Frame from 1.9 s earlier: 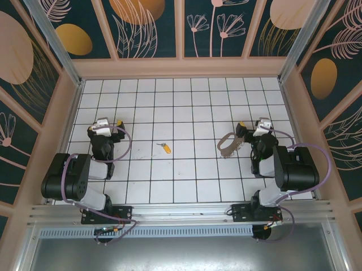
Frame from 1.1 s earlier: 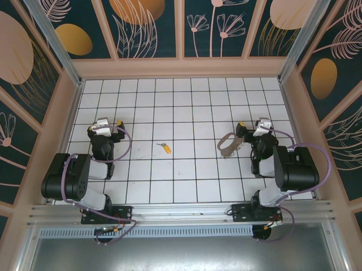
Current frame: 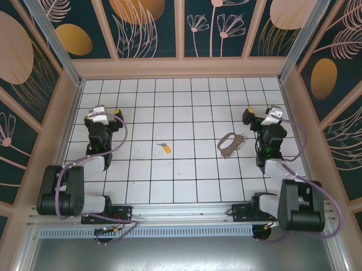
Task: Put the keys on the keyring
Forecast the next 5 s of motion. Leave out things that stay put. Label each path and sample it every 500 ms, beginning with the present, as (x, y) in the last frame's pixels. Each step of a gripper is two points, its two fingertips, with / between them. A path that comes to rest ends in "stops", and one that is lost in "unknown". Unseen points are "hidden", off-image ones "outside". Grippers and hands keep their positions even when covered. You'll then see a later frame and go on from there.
metal keyring holder with rings: (231, 145) (231, 145) (231, 144) (230, 144) (230, 144) (219, 145) (203, 153) (197, 157) stops
robot's left gripper: (94, 114)/(115, 110) (125, 105)/(142, 103) (154, 120)/(170, 121) (155, 122)/(170, 124) (155, 121)/(170, 123) (154, 121)/(169, 123) (150, 125)/(166, 126) (146, 130)/(162, 130) (145, 134)/(160, 135) stops
robot's right gripper: (250, 108)/(270, 112) (244, 123)/(261, 131) (237, 133)/(249, 138) (234, 139)/(243, 142) (236, 140)/(246, 143) (226, 140)/(231, 140) (202, 148)/(207, 147) (196, 140)/(205, 137) (195, 138)/(200, 136) (194, 142)/(199, 140) (196, 142)/(200, 140)

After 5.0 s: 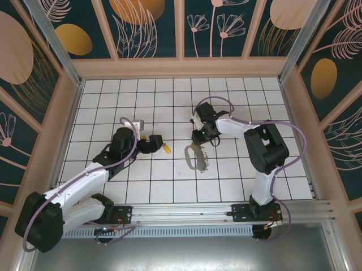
robot's right gripper: (196, 142)/(200, 140) (201, 138)/(206, 136) (202, 134)/(206, 133) (200, 137)/(204, 136) (198, 139)/(203, 138) (199, 141)/(204, 140) (201, 141)/(206, 140) (198, 140)/(203, 138) (196, 141)/(202, 139) (198, 143)/(206, 140) (198, 145)/(204, 143)

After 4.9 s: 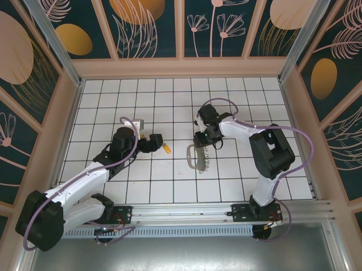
metal keyring holder with rings: (198, 157) (198, 157) (198, 157) (198, 156) (198, 156) (195, 153) (179, 139) (179, 148) (181, 153) (177, 149) (177, 151)
robot's left gripper: (145, 136)/(161, 136) (144, 136)/(160, 136) (144, 136)/(160, 136) (144, 136)/(161, 137) (144, 136)/(161, 137) (145, 136)/(161, 137) (143, 129)/(159, 133) (151, 121)/(160, 135) (161, 137)/(163, 146) (165, 137)/(167, 146) (168, 139)/(169, 145)
robot's right gripper: (198, 145)/(204, 143) (196, 142)/(202, 141) (195, 139)/(200, 137) (197, 139)/(201, 138) (198, 141)/(201, 139) (200, 140)/(200, 140) (186, 135)/(186, 135) (178, 139)/(178, 139) (180, 143)/(180, 143) (175, 140)/(175, 140) (173, 140)/(173, 140)

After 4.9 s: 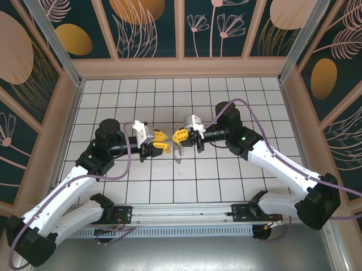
metal keyring holder with rings: (178, 151) (174, 153) (171, 154) (170, 153) (171, 156) (171, 156) (172, 156) (172, 156) (176, 154) (176, 151) (174, 148)
robot's left gripper: (168, 138)/(169, 145) (168, 140)/(169, 144) (169, 142)/(169, 142) (168, 142)/(168, 142) (166, 145)/(166, 145) (166, 146)/(166, 146) (167, 146)/(167, 146) (167, 145)/(167, 146) (160, 139)/(163, 149) (162, 134)/(165, 144) (164, 132)/(167, 140)
robot's right gripper: (173, 139)/(173, 139) (171, 142)/(171, 142) (170, 142)/(170, 142) (174, 147)/(174, 142) (177, 147)/(176, 142) (175, 148)/(174, 144) (172, 146)/(172, 142) (171, 144)/(171, 144) (177, 140)/(177, 140) (175, 139)/(175, 139) (171, 131)/(171, 131)

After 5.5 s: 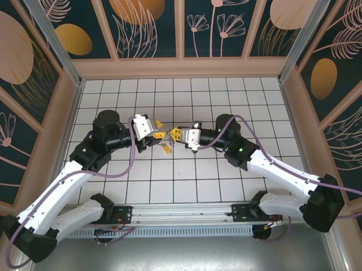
metal keyring holder with rings: (171, 145) (169, 144) (170, 143) (171, 143) (172, 143) (175, 145) (177, 147) (178, 148) (178, 145) (179, 140) (179, 140)
robot's left gripper: (163, 126)/(165, 132) (163, 126)/(165, 132) (163, 127)/(165, 133) (166, 125)/(168, 132) (170, 130)/(170, 130) (173, 133)/(173, 133) (174, 135)/(174, 135) (175, 135)/(175, 135) (175, 135)/(175, 135) (169, 124)/(172, 134) (169, 124)/(171, 130)
robot's right gripper: (171, 133)/(171, 133) (170, 132)/(170, 132) (170, 130)/(170, 130) (171, 130)/(171, 130) (172, 129)/(172, 129) (181, 134)/(182, 128) (180, 138)/(180, 132) (177, 137)/(177, 132) (176, 135)/(176, 135) (177, 125)/(177, 125) (177, 127)/(177, 127)

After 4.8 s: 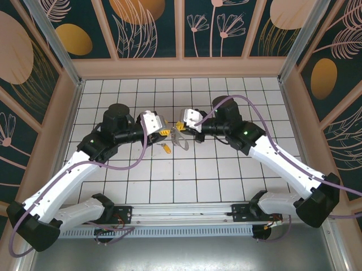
metal keyring holder with rings: (179, 139) (180, 142) (182, 145) (183, 148) (183, 148) (183, 148) (183, 148) (183, 148) (183, 148) (184, 148) (185, 142)
robot's left gripper: (167, 123)/(169, 130) (172, 124)/(174, 131) (173, 122)/(176, 129) (169, 125)/(173, 132) (171, 127)/(177, 133) (181, 121)/(188, 126) (182, 128)/(187, 133) (183, 130)/(187, 133) (183, 132)/(185, 134) (184, 134)/(184, 134) (185, 127)/(185, 127)
robot's right gripper: (177, 126)/(177, 126) (177, 126)/(177, 126) (176, 122)/(176, 122) (189, 118)/(192, 113) (198, 119)/(205, 114) (210, 123)/(223, 120) (213, 124)/(227, 122) (216, 122)/(230, 120) (218, 121)/(232, 119) stops

